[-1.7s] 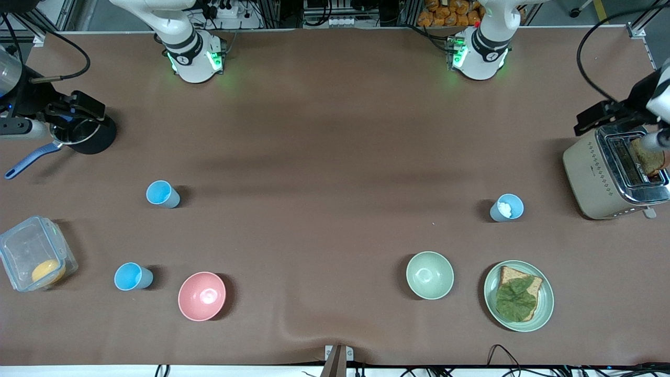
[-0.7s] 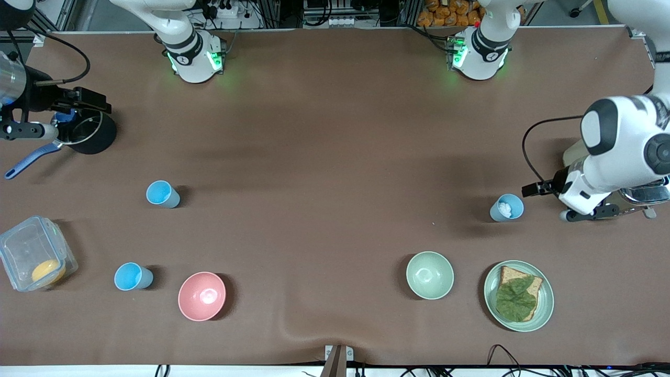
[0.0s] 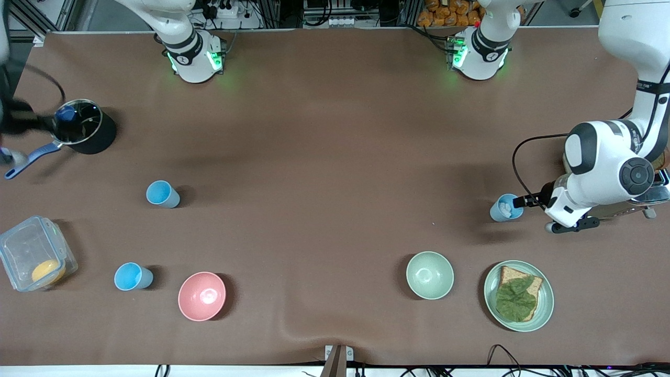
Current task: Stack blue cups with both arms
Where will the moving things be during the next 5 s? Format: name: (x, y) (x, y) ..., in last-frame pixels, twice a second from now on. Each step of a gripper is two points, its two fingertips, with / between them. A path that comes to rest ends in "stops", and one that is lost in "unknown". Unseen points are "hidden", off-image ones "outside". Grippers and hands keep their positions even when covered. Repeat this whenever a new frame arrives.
empty blue cup: (162, 194) (162, 194) (162, 194) (162, 194) (162, 194) (163, 194) (162, 195) (152, 194) (135, 183) (122, 175) (67, 152)
blue cup with white contents: (507, 207) (507, 209) (507, 210) (506, 211) (502, 206) (499, 201) (499, 200) (495, 199) (483, 196) (459, 191) (424, 182)
robot's left gripper: (516, 205)/(539, 201) (514, 208)/(530, 206) (520, 208)/(520, 208) (520, 210)/(521, 210) (521, 201)/(521, 201) (512, 197)/(513, 197) (515, 199)/(516, 199) (510, 196)/(511, 196) (500, 194)/(501, 193) (471, 186)/(472, 186) (436, 175)/(437, 175)
robot's right gripper: (55, 128)/(89, 132) (81, 179)/(107, 185) (90, 188)/(115, 194) (110, 193)/(136, 198) (131, 189)/(156, 194) (137, 188)/(162, 193) (151, 194)/(163, 197) (145, 195)/(145, 196) (131, 180)/(132, 180) (113, 177)/(114, 178) (68, 150)/(69, 150)

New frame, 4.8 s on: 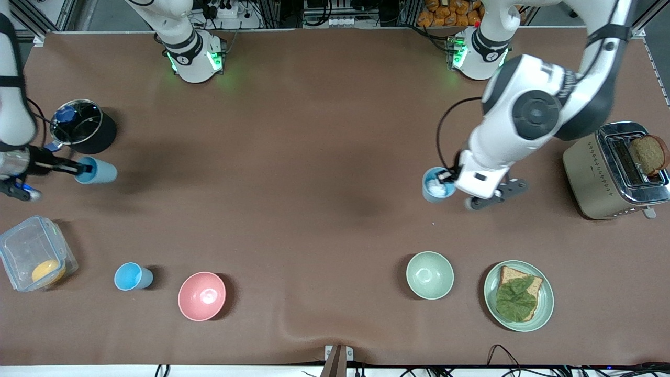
empty blue cup: (95, 171) (27, 124) (3, 97) (30, 131) (94, 154) (165, 166) (236, 179) (295, 186) (312, 185) (317, 178) (318, 180)
blue cup with white contents: (439, 184) (403, 179) (352, 180) (325, 186) stops
robot's left gripper: (449, 179)/(449, 179) (418, 174)/(418, 174) (361, 173)/(362, 173) (330, 181)/(331, 180) (329, 184)/(331, 182) (319, 189)/(338, 175) (395, 191)/(423, 170) (521, 189)/(556, 174) (541, 172)/(579, 162) (539, 161)/(578, 152) (527, 159)/(567, 152)
robot's right gripper: (87, 167)/(88, 167) (22, 120)/(23, 121) outside (17, 132)/(18, 132) (89, 177)/(90, 177) (158, 184)/(159, 184) (226, 176)/(227, 177) (295, 182)/(296, 183) (307, 176)/(308, 176) (314, 171)/(314, 171) (310, 173)/(314, 180)

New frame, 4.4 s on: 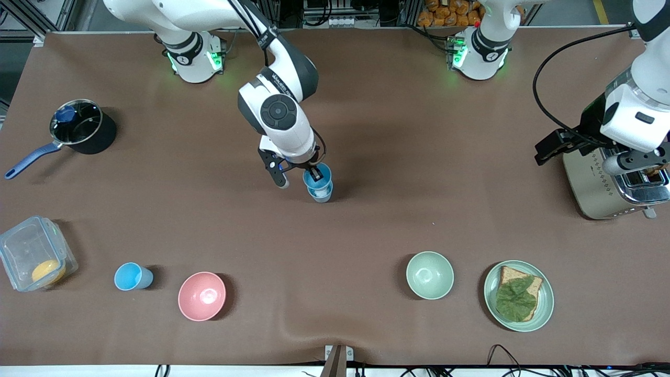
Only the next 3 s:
robot's left gripper: (540, 162)/(579, 152) (527, 159)/(567, 152) (528, 158)/(568, 150) (528, 153)/(569, 145) (541, 153)/(583, 146) (543, 147)/(586, 141) (554, 144)/(598, 138)
robot's right gripper: (313, 170)/(314, 171) (313, 173)/(314, 176) (272, 172)/(291, 192) (188, 176)/(218, 186) (128, 155)/(164, 156) (70, 132)/(109, 129) (39, 128)/(81, 127)

